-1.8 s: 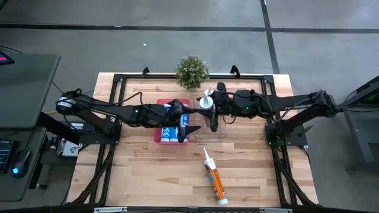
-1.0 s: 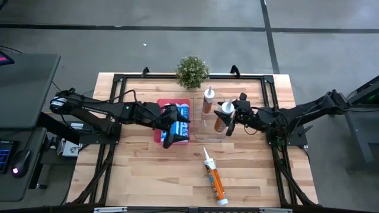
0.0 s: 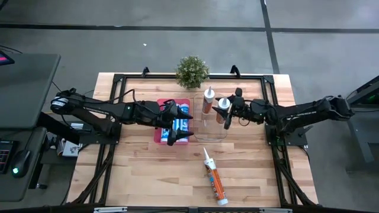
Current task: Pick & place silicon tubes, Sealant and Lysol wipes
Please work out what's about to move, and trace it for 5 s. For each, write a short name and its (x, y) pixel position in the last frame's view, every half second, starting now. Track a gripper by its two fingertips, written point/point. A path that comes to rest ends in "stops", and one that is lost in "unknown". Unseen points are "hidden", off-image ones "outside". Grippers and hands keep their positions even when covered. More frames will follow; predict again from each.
orange sealant tube: (223, 111) (219, 111) (215, 112) (216, 114) (219, 111) (219, 112) (217, 114) (216, 115) stops
robot's right gripper: (212, 106)/(215, 99) (208, 107)/(211, 100) (205, 109)/(207, 102) (205, 110)/(208, 103) (209, 107)/(212, 100) (209, 107)/(212, 101) (208, 109)/(211, 102) (206, 112)/(208, 106) (206, 113)/(208, 106) (206, 115)/(209, 106) (211, 114)/(215, 104)

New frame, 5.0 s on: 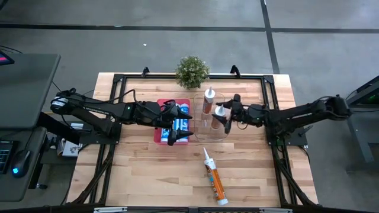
robot's left gripper: (192, 118)/(193, 133) (192, 120)/(192, 135) (186, 129)/(186, 145) (182, 135)/(180, 151) (175, 141)/(172, 157) (167, 144)/(164, 160) (147, 135)/(142, 150) (138, 129)/(132, 143) (140, 130)/(134, 144) (140, 125)/(136, 140) (140, 122)/(137, 137)
robot's right gripper: (211, 114)/(215, 104) (224, 109)/(229, 98) (239, 111)/(245, 103) (237, 155)/(245, 149) (221, 177)/(230, 172) (214, 173)/(223, 168) (211, 171)/(220, 166) (208, 172)/(217, 168) (207, 173)/(216, 168) (206, 173)/(215, 170) (204, 173)/(213, 169)

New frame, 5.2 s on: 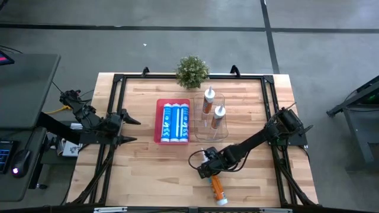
orange sealant tube: (214, 179) (214, 179) (214, 179) (214, 179) (209, 172) (199, 143) (196, 122) (196, 117) (197, 121) (198, 123) (198, 125)
robot's right gripper: (204, 172)/(213, 169) (203, 172)/(212, 168) (205, 170)/(212, 168) (205, 173)/(212, 170) (199, 164)/(206, 159) (191, 135)/(199, 130) (190, 113)/(198, 108) (190, 107)/(199, 103) (191, 112)/(199, 108) (191, 116)/(200, 112) (191, 118)/(199, 114)

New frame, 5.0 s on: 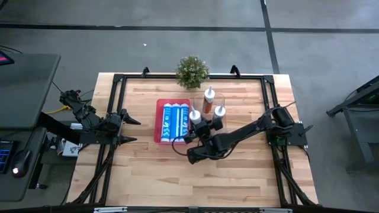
robot's right gripper: (191, 118)/(199, 114) (190, 120)/(198, 117) (189, 123)/(197, 119) (189, 126)/(197, 121) (189, 127)/(197, 121) (189, 127)/(197, 121) (190, 123)/(199, 118) stops

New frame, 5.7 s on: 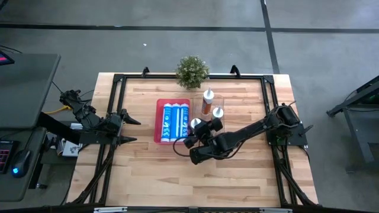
robot's right gripper: (189, 124)/(199, 118) (189, 124)/(199, 118) (191, 122)/(201, 115) (193, 118)/(203, 111) (192, 116)/(203, 109) (192, 111)/(203, 102) (199, 107)/(208, 96) (219, 105)/(223, 97) (233, 100)/(234, 98) (233, 110)/(233, 110) (237, 116)/(237, 116)

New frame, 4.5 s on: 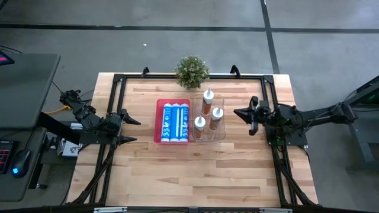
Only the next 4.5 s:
robot's left gripper: (140, 125)/(137, 139) (140, 125)/(137, 139) (140, 125)/(137, 139) (140, 125)/(137, 139) (140, 125)/(137, 139) (140, 125)/(137, 139) (142, 124)/(139, 138) (148, 117)/(148, 130) (148, 110)/(149, 121) (148, 110)/(149, 121)
robot's right gripper: (233, 110)/(233, 110) (237, 116)/(237, 116) (236, 119)/(236, 119) (234, 127)/(234, 127) (234, 129)/(234, 129) (234, 121)/(234, 121) (234, 118)/(234, 118) stops

